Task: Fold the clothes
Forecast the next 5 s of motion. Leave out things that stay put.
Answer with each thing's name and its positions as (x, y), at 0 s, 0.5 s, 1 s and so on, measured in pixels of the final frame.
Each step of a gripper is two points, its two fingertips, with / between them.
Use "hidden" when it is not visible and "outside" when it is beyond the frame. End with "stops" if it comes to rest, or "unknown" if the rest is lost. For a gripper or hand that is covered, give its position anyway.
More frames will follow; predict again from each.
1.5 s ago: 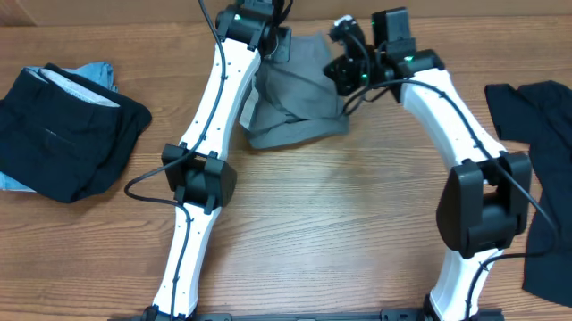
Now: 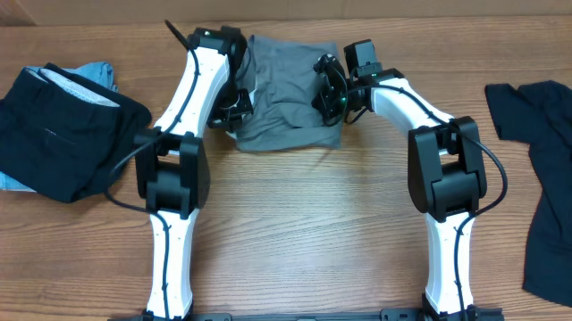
grey shorts: (288, 95) (298, 101) (309, 107) (312, 109) (312, 109) (314, 111) (318, 118) (320, 120) (318, 119) (316, 117) (315, 115)
robot's left gripper: (233, 131)/(233, 131) (285, 75)/(289, 74) (286, 102)/(286, 101) (253, 38)/(254, 38) (288, 65)/(288, 65) (248, 31)/(248, 31) (312, 69)/(313, 70) (300, 89)/(300, 89) (297, 95)/(297, 95) (295, 95)/(295, 95) (279, 61)/(300, 62)
robot's right gripper: (318, 106)/(318, 106) (339, 117)/(339, 117) (341, 119)/(341, 119) (341, 120)/(341, 120) (342, 120)/(342, 120) (345, 125)/(345, 125) (346, 114)/(346, 114) (320, 122)/(320, 122) (320, 138)/(320, 138) (331, 169)/(331, 169) (369, 73)/(397, 74)

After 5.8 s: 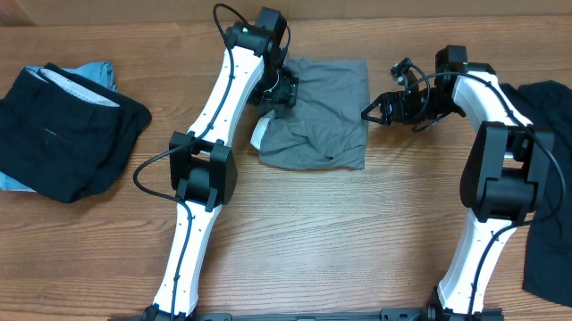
grey shorts: (315, 114) (315, 114) (315, 114) (310, 113) (311, 114) (310, 111) (300, 93) (290, 75) (251, 58) (131, 62) (65, 68)
robot's left gripper: (263, 103)/(293, 103) (262, 103)/(292, 104) (263, 102)/(293, 103) (264, 96)/(291, 97) (244, 96)/(279, 94) (267, 102)/(300, 100) (291, 104)/(292, 104) (296, 68)/(297, 68) (237, 41)/(238, 40) (68, 23)/(70, 21) (5, 43)/(6, 41)
robot's right gripper: (364, 116)/(383, 115) (357, 117)/(371, 114) (356, 110)/(369, 111) (353, 114)/(357, 115) (355, 116)/(357, 116) (355, 116)/(358, 116) (358, 117)/(358, 117) (394, 61)/(420, 61) (412, 74)/(440, 77) (413, 79)/(440, 82) (412, 81)/(439, 84)

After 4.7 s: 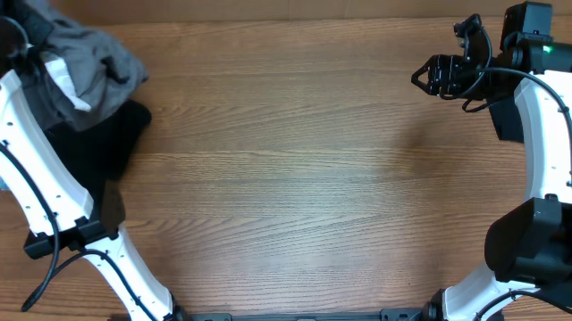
grey shorts: (73, 70) (59, 68) (55, 86) (59, 96) (61, 105) (59, 106) (59, 108) (59, 109) (60, 111) stops
robot's left gripper: (29, 39)/(30, 37) (15, 43)/(16, 41) (11, 74)/(12, 72) (22, 106)/(23, 104) (4, 139)/(39, 104) outside (15, 130)/(15, 130) (23, 85)/(24, 83) (60, 93)/(60, 93) (88, 132)/(88, 131) (78, 111)/(81, 109)
robot's right gripper: (412, 80)/(440, 83) (405, 82)/(433, 85) (404, 87)/(431, 90) (404, 87)/(431, 90) (404, 87)/(431, 90) (402, 83)/(433, 86) (401, 85)/(436, 89) stops

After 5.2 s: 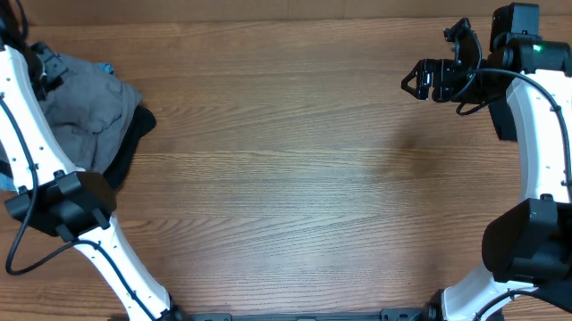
robot's left gripper: (47, 95)/(53, 90) outside outside (14, 63)/(59, 26) stops
robot's right gripper: (403, 86)/(439, 89) (403, 86)/(439, 90) (403, 84)/(439, 87) (436, 85)/(476, 93) (437, 85)/(477, 93) (442, 87)/(485, 94) (416, 198)/(477, 150) (391, 233)/(442, 192) (372, 203)/(419, 168) (399, 184)/(448, 166) (401, 180)/(448, 169)

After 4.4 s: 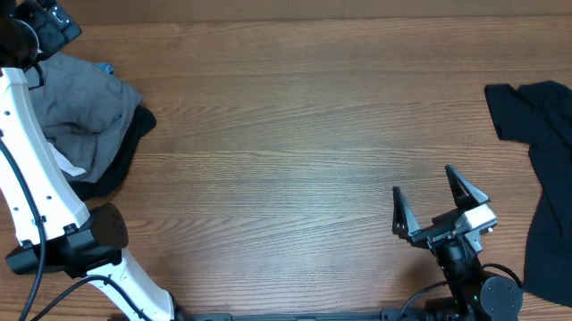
robot's left gripper: (18, 63)/(63, 26) (18, 63)/(63, 26) (18, 63)/(63, 26) (18, 63)/(63, 26) (18, 63)/(63, 26) (40, 44)/(95, 9) outside/(46, 152) (48, 189)/(105, 151) (101, 159)/(138, 128) (129, 188)/(159, 164) (138, 200)/(167, 178)

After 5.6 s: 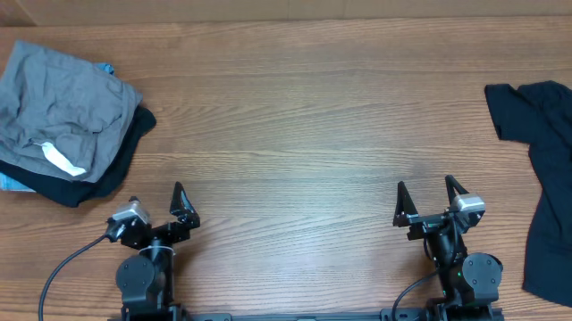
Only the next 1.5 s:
robot's left gripper: (137, 198)/(178, 185) (147, 191)/(194, 187) stops

